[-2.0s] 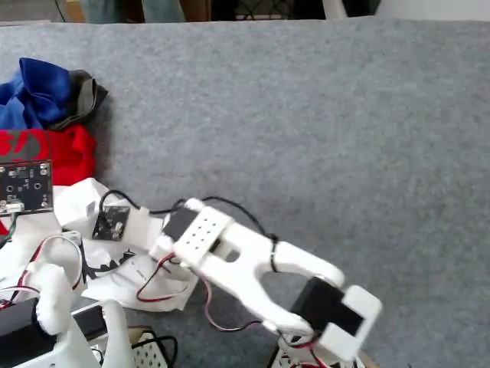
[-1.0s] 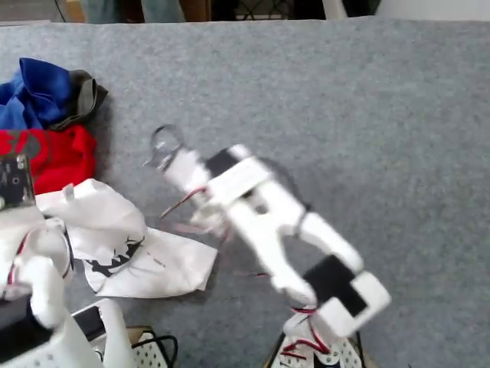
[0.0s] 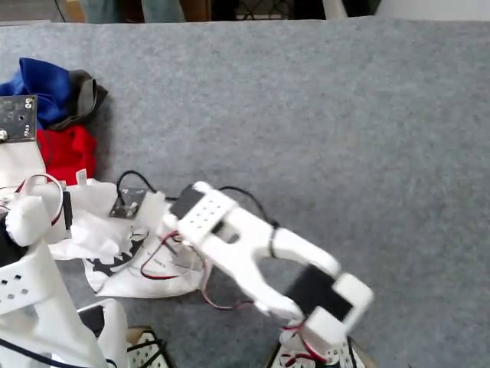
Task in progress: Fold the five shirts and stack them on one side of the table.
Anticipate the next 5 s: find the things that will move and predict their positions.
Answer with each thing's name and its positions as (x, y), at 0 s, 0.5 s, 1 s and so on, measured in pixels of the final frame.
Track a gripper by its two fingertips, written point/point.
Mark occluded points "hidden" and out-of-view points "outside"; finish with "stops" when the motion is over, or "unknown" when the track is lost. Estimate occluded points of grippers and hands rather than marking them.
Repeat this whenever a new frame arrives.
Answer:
white printed T-shirt: (116, 239) (134, 236) (182, 236) (221, 245) (239, 253) (239, 255) (240, 255) (241, 255) (247, 257) (248, 261) (248, 261)
left gripper: (45, 219)/(39, 221) (53, 217)/(47, 219) (75, 217)/(69, 217) (98, 224)/(92, 223) (109, 234)/(103, 233) (90, 245)/(84, 244) (83, 249)/(77, 248) stops
right gripper: (191, 268)/(198, 247) (214, 247)/(216, 242) (278, 236)/(281, 231) (333, 248)/(338, 243) (359, 253)/(364, 248) (337, 242)/(351, 230) (306, 229)/(320, 217) (270, 216)/(277, 209) (290, 217)/(296, 212) (292, 204)/(306, 192) (251, 193)/(266, 178)

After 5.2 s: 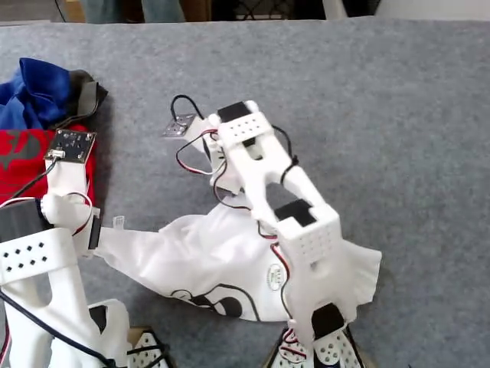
white printed T-shirt: (248, 261) (248, 261) (248, 261) (248, 261) (248, 261) (243, 242) (235, 167) (261, 165) (260, 169) (250, 170) (247, 179)
left gripper: (84, 246)/(78, 245) (84, 246)/(78, 245) (84, 246)/(78, 245) (84, 246)/(78, 245) (84, 246)/(78, 245) (73, 220)/(67, 219) (48, 136)/(41, 136) (12, 125)/(7, 126) (57, 110)/(51, 111) (110, 95)/(104, 95) (116, 105)/(109, 104)
right gripper: (230, 196)/(242, 182) (229, 193)/(241, 179) (226, 204)/(239, 189) (224, 206)/(236, 191) (232, 198)/(237, 191) (247, 157)/(251, 153) (346, 55)/(352, 52) (461, 77)/(467, 75) (419, 56)/(425, 53) (353, 31)/(359, 27) (349, 68)/(355, 65)

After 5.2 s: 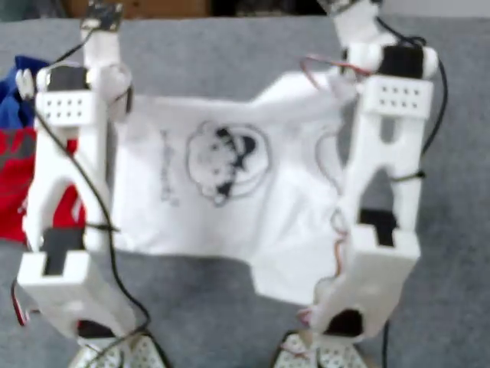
white printed T-shirt: (245, 182) (245, 205) (241, 213) (240, 215) (240, 216) stops
left gripper: (118, 109)/(112, 108) (117, 167)/(111, 166) (115, 228)/(109, 227) (112, 236)/(105, 235) (110, 245)/(100, 243) (105, 241)/(84, 235) (121, 214)/(94, 210) (129, 214)/(106, 212) (128, 214)/(107, 212) (122, 209)/(103, 207) (120, 205)/(103, 204)
right gripper: (348, 84)/(354, 80) (341, 156)/(346, 153) (338, 263)/(343, 258) (338, 275)/(343, 270) (338, 287)/(343, 281) (336, 295)/(345, 281) (304, 277)/(317, 258) (286, 278)/(295, 257) (283, 286)/(288, 263) (289, 274)/(291, 265) (291, 260)/(294, 253)

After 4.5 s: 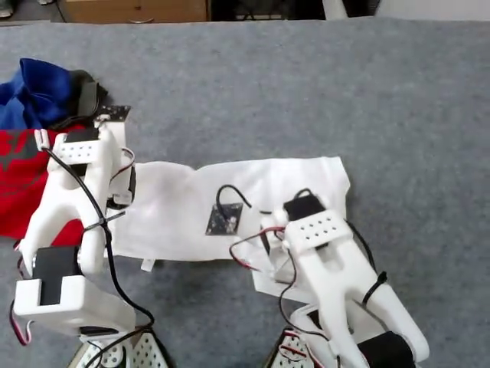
left gripper: (122, 209)/(103, 207) (120, 205)/(103, 204) (120, 195)/(105, 194) (122, 179)/(109, 179) (124, 163)/(112, 164) (116, 184)/(102, 183) (110, 211)/(94, 209) (116, 269)/(101, 266) (113, 291)/(100, 288) stops
right gripper: (289, 274)/(291, 265) (291, 260)/(294, 253) (301, 236)/(305, 230) (317, 205)/(322, 200) (333, 175)/(338, 170) (328, 196)/(339, 188) (321, 220)/(337, 208) (303, 256)/(314, 239) (296, 271)/(303, 254) (296, 279)/(301, 262) (296, 282)/(301, 265)

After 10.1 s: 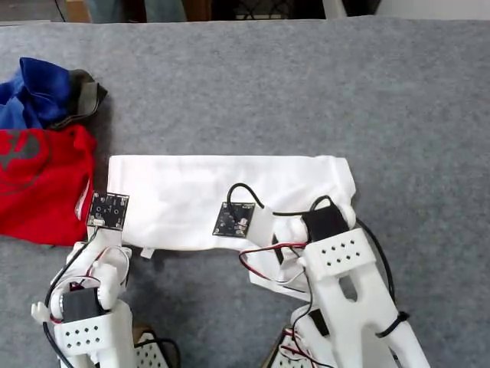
left gripper: (113, 294)/(100, 292) (113, 294)/(100, 292) (113, 294)/(100, 292) (113, 294)/(100, 292) (123, 284)/(110, 279) (135, 268)/(123, 261) (124, 266)/(112, 260) (83, 273)/(70, 272) (58, 253)/(46, 257) (53, 235)/(41, 241) (49, 229)/(38, 235)
right gripper: (296, 281)/(301, 265) (296, 281)/(301, 265) (296, 281)/(301, 265) (296, 282)/(300, 265) (290, 287)/(294, 270) (283, 294)/(287, 277) (281, 295)/(284, 278) (281, 292)/(284, 275) (280, 294)/(283, 278) (275, 290)/(278, 276) (269, 280)/(272, 268)

